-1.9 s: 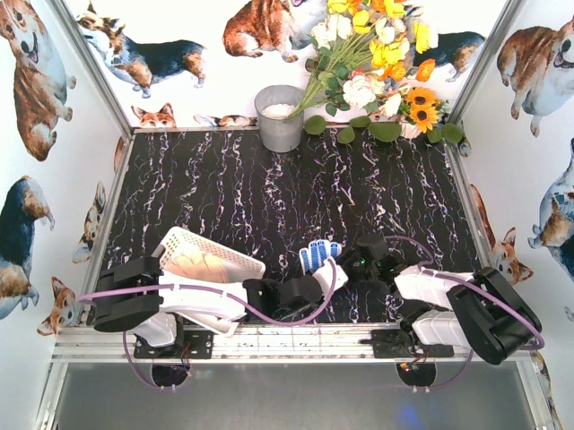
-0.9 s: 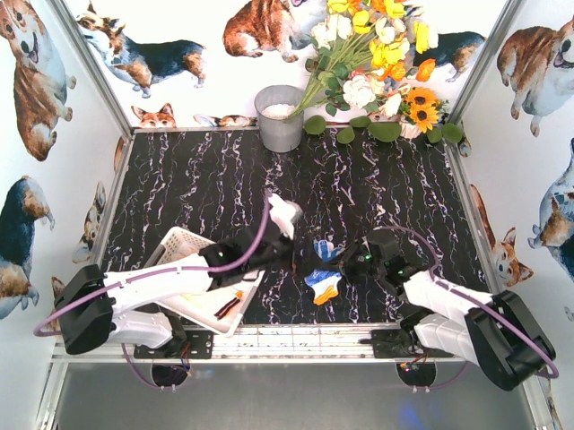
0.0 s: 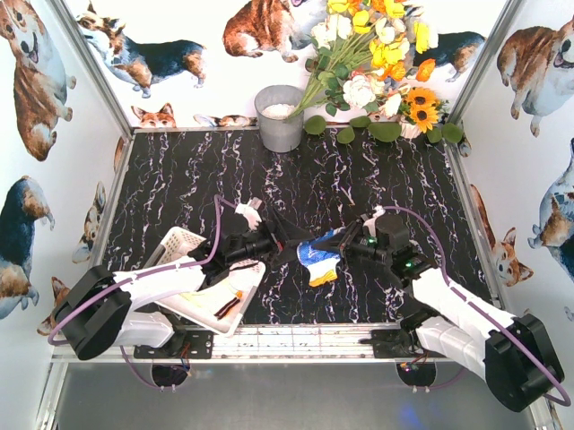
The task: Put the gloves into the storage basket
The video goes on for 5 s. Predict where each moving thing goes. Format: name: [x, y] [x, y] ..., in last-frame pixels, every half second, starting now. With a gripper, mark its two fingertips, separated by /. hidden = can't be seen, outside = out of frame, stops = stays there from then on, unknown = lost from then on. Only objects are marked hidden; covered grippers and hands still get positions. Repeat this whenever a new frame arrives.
blue and white glove with yellow cuff: [320, 258] [310, 254] [305, 254] [301, 252] [278, 246] [234, 256] [214, 272] [206, 283] stops
robot's left gripper: [303, 253]/[313, 237] [310, 253]/[317, 232] [304, 238]/[306, 220] [302, 228]/[303, 220] [282, 218]/[282, 218] [230, 226]/[230, 226] [202, 250]/[202, 250] [189, 258]/[189, 258] [189, 264]/[189, 264] [186, 266]/[188, 265] [176, 262]/[188, 252]
robot's right gripper: [311, 248]/[312, 248] [300, 243]/[300, 244] [294, 247]/[295, 248] [294, 251]/[294, 252] [275, 251]/[275, 252] [226, 257]/[226, 258] [203, 278]/[204, 279] [196, 284]/[196, 284] [199, 286]/[201, 286] [206, 289]/[214, 289] [215, 287]/[221, 287]

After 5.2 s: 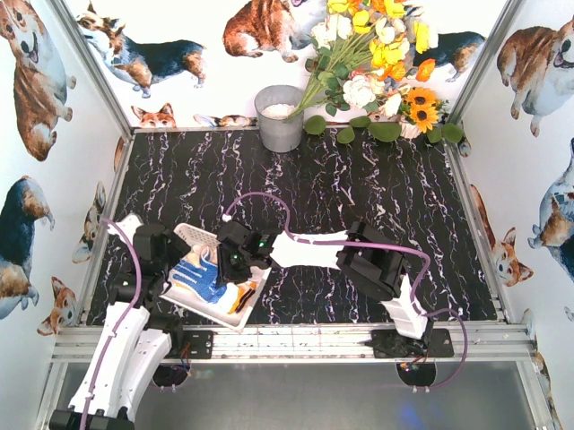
blue and white glove with yellow cuff: [205, 283] [206, 283] [208, 284] [209, 283] [209, 282] [211, 283] [213, 284] [213, 283] [213, 282] [215, 281] [219, 277]
robot's left gripper: [168, 256]/[184, 241] [189, 256]/[205, 246] [200, 262]/[211, 257] [193, 259]/[200, 256] [174, 240]/[183, 235] [184, 247]/[202, 240] [201, 270]/[209, 265] [202, 265]/[206, 262] [198, 259]/[206, 254] [199, 262]/[208, 257] [207, 271]/[213, 267]
robot's right gripper: [218, 286]/[223, 285] [219, 285]/[225, 284] [219, 285]/[225, 284] [220, 286]/[225, 285] [220, 286]/[226, 286] [220, 285]/[230, 284] [227, 284]/[231, 283] [229, 285]/[231, 284] [229, 283]/[240, 281] [233, 283]/[238, 281] [239, 291]/[241, 290]

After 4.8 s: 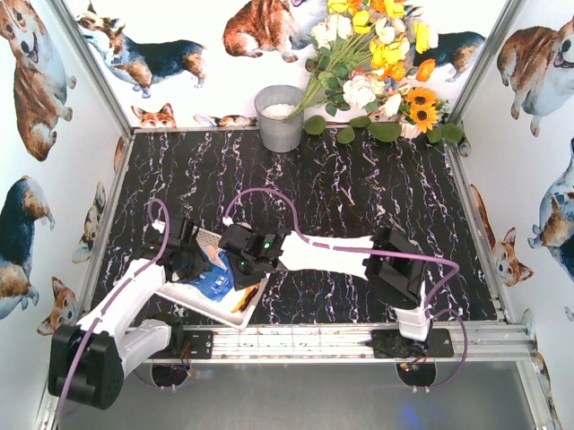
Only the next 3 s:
blue and white glove with yellow cuff: [216, 281] [221, 271] [247, 255] [248, 253] [249, 250] [254, 248] [258, 246]
white perforated storage basket: [213, 276] [222, 268] [245, 251] [245, 249] [246, 248] [251, 244] [257, 240]
cream glove with orange cuff: [219, 277] [226, 271] [249, 255] [251, 253] [252, 251] [256, 248] [261, 246]
robot's left gripper: [204, 274]/[211, 269] [212, 262]/[218, 258] [239, 242]/[245, 240] [237, 222]/[257, 217] [153, 198]/[179, 183] [146, 235]/[173, 222] [165, 207]/[194, 203]
robot's right gripper: [237, 289]/[239, 288] [240, 286]/[242, 285] [262, 271]/[264, 271] [256, 262]/[269, 258] [344, 215]/[370, 219] [388, 234]/[418, 239] [378, 215]/[407, 217]

